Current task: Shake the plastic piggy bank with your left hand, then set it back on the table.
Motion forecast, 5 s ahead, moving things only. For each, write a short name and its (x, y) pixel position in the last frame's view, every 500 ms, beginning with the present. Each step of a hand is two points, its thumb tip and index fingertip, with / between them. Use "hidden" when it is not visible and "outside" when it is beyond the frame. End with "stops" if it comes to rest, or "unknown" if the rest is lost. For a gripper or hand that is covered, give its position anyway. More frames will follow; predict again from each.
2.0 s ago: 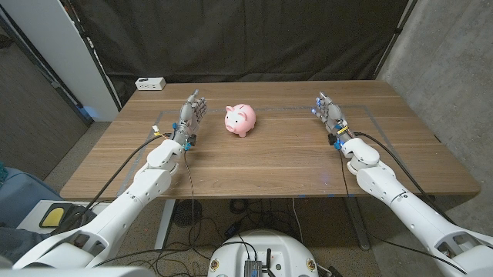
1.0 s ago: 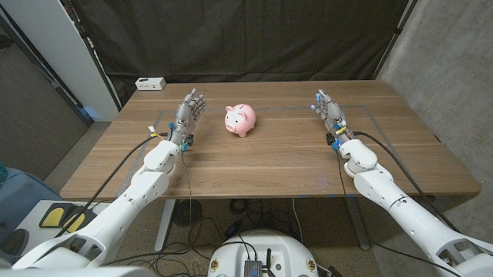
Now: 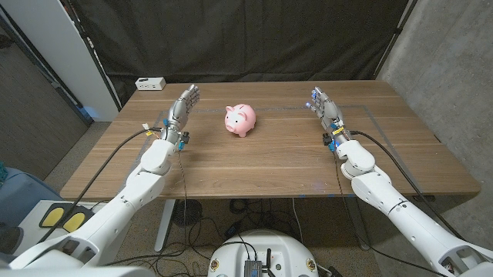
left robot hand: (189, 91)/(193, 85) (200, 88)/(199, 82) (214, 87)/(206, 77) (226, 93)/(214, 73) (236, 101)/(226, 73) (241, 110)/(236, 78) (241, 117)/(241, 83) (240, 121)/(241, 88) (241, 124)/(243, 92) (243, 126)/(245, 97) (245, 128)/(247, 101)
right robot hand: (307, 105)/(313, 92) (309, 105)/(316, 93) (312, 106)/(318, 93) (314, 106)/(321, 93) (318, 106)/(325, 93) (322, 107)/(329, 94) (324, 108)/(331, 96) (325, 110)/(332, 97) stops

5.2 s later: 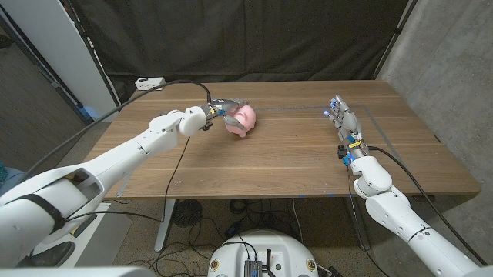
pink piggy bank: (240, 120) (241, 120) (242, 119) (242, 119) (241, 118) (241, 117) (241, 114) (238, 107) (237, 100) (214, 90) (184, 78)
left robot hand: (246, 129)/(248, 102) (248, 129)/(250, 103) (250, 128)/(251, 104) (251, 126)/(252, 103) (252, 123)/(251, 102) (252, 119)/(251, 101) (253, 114)/(249, 97) (252, 107)/(248, 89) (251, 100)/(247, 81) (224, 87)/(216, 68) (191, 72)/(178, 55)

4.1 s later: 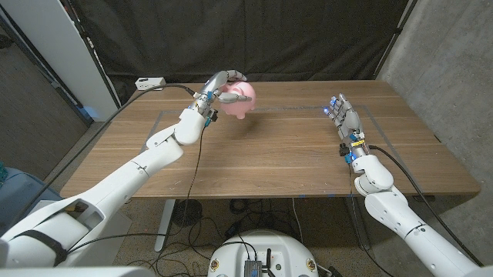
pink piggy bank: (237, 99) (208, 88) (178, 76) (149, 70) (120, 83) (152, 73) (198, 65) (231, 75) (244, 94) (229, 87) (190, 74)
left robot hand: (251, 99)/(246, 79) (218, 84)/(208, 66) (184, 69)/(170, 52) (150, 60)/(132, 46) (112, 74)/(97, 67) (148, 64)/(134, 53) (204, 59)/(192, 40) (245, 76)/(238, 52) (260, 99)/(260, 78) (245, 88)/(240, 66) (201, 68)/(188, 49)

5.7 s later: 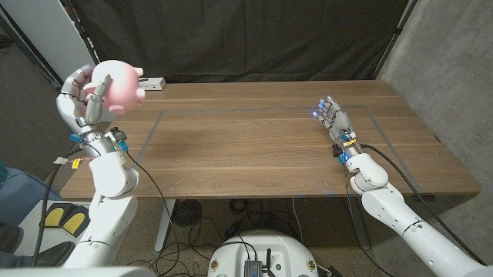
pink piggy bank: (116, 86) (113, 99) (155, 79) (201, 73) (224, 74) (228, 78) (232, 87) (234, 94) (237, 102) (239, 109) (242, 114)
left robot hand: (109, 75)/(92, 68) (105, 89)/(90, 85) (155, 71)/(140, 58) (213, 70)/(202, 49) (242, 74)/(233, 51) (244, 77)/(236, 57) (247, 85)/(240, 65) (249, 92)/(243, 73) (251, 100)/(246, 81) (255, 107)/(249, 90) (257, 112)/(252, 96)
right robot hand: (315, 114)/(322, 101) (313, 115)/(320, 102) (316, 115)/(323, 103) (320, 114)/(327, 101) (324, 115)/(331, 102) (324, 115)/(332, 103) stops

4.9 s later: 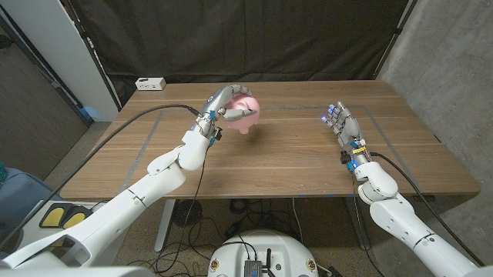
pink piggy bank: (242, 113) (244, 119) (245, 123) (247, 127) (248, 130) stops
left robot hand: (257, 112)/(251, 95) (259, 116)/(254, 100) (260, 121)/(255, 105) (261, 126)/(256, 110) (262, 129)/(256, 113) (261, 131)/(257, 115) (261, 132)/(257, 116) (262, 131)/(257, 115) (262, 130)/(258, 112) (263, 131)/(257, 110) (263, 127)/(256, 106)

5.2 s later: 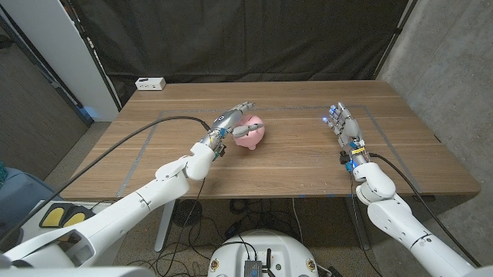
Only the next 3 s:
left robot hand: (263, 125)/(255, 104) (258, 114)/(248, 96) (247, 105)/(237, 90) (234, 98)/(223, 85) (219, 96)/(211, 85) (203, 97)/(200, 88) (188, 98)/(189, 91)
right robot hand: (324, 119)/(332, 107) (322, 118)/(330, 106) (320, 116)/(327, 103) (317, 113)/(324, 100) (315, 111)/(321, 98) (313, 109)/(319, 96) (311, 107)/(317, 95)

